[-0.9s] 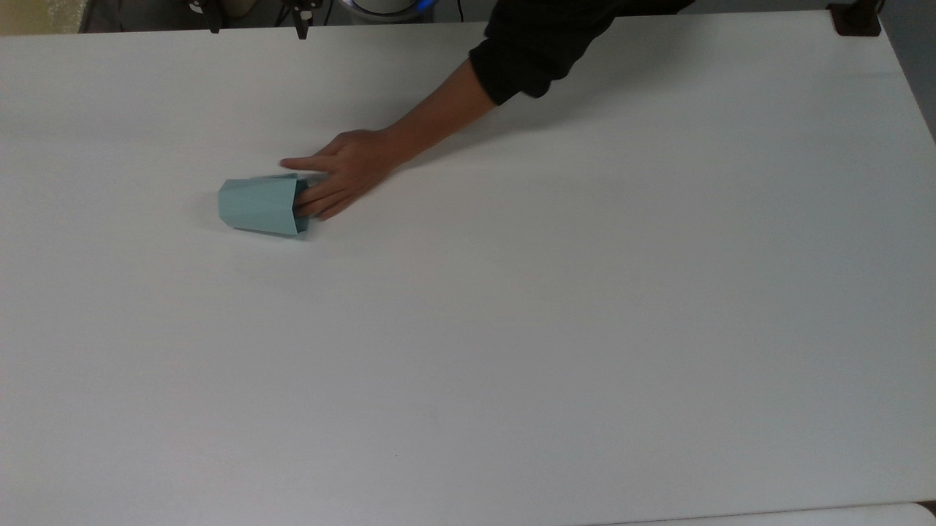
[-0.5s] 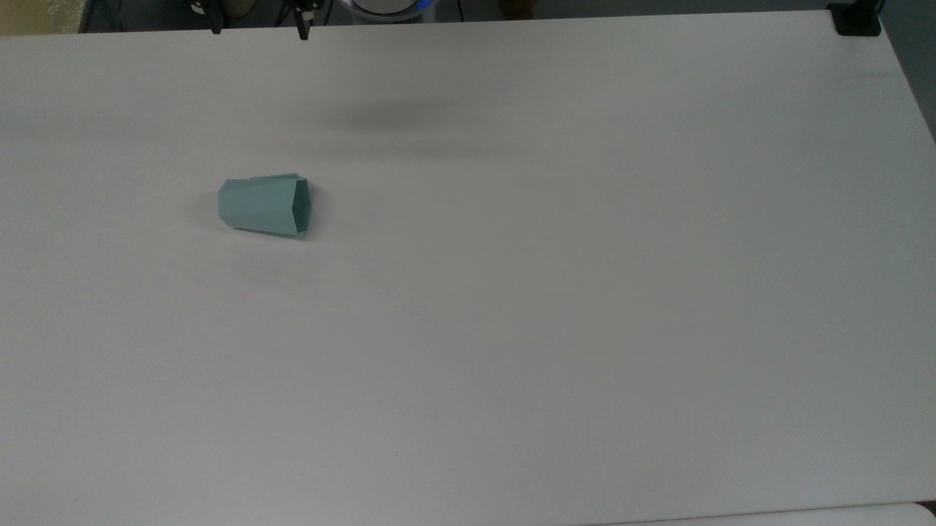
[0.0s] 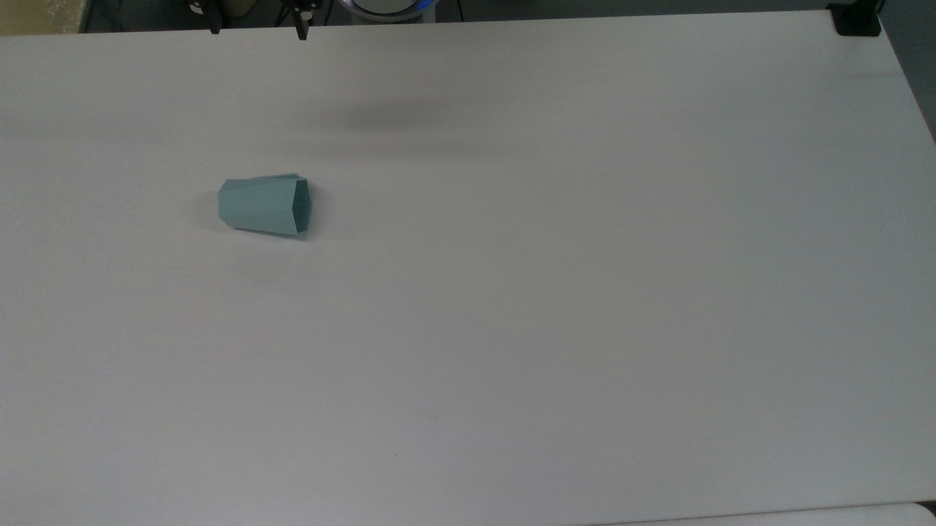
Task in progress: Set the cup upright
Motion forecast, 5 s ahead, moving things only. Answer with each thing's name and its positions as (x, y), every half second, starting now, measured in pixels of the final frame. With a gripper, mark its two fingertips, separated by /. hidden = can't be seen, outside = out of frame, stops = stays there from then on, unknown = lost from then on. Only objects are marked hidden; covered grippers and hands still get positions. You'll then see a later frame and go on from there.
teal faceted cup: (266, 205) (266, 205) (266, 205) (266, 205) (266, 205) (266, 205) (266, 205) (263, 209) (262, 213) (273, 199) (324, 168)
black robot gripper: (215, 34)/(303, 39) (270, 49)/(359, 61) (305, 113)/(373, 143) (303, 161)/(355, 198) (266, 174)/(311, 213) (247, 172)/(293, 210) (246, 185)/(277, 210) (250, 198)/(264, 208) (248, 199)/(262, 209) (246, 182)/(260, 192) (303, 164)/(312, 171)

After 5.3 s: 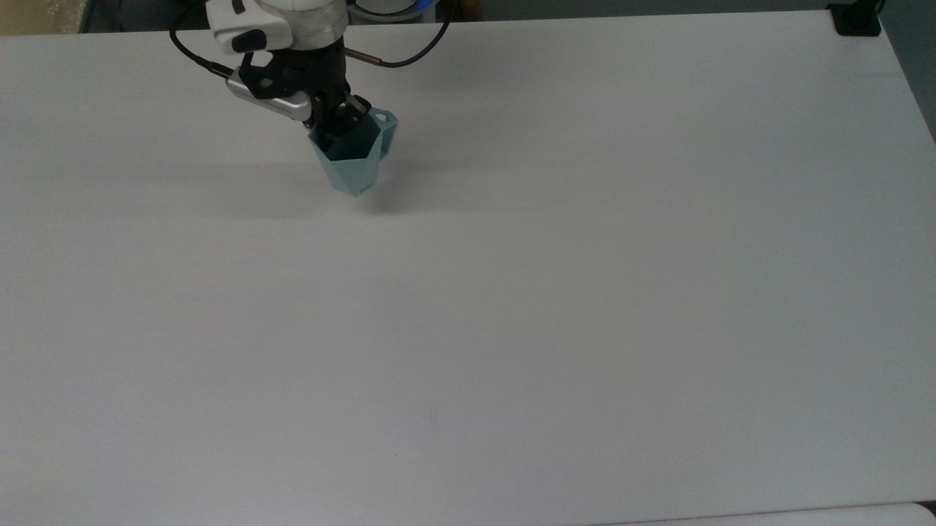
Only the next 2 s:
teal faceted cup: (351, 152) (375, 169) (384, 170) stops
black robot gripper: (333, 155)/(339, 159) (357, 170)/(363, 174) (366, 171)/(372, 176) (369, 171)/(376, 175) (358, 161)/(387, 174)

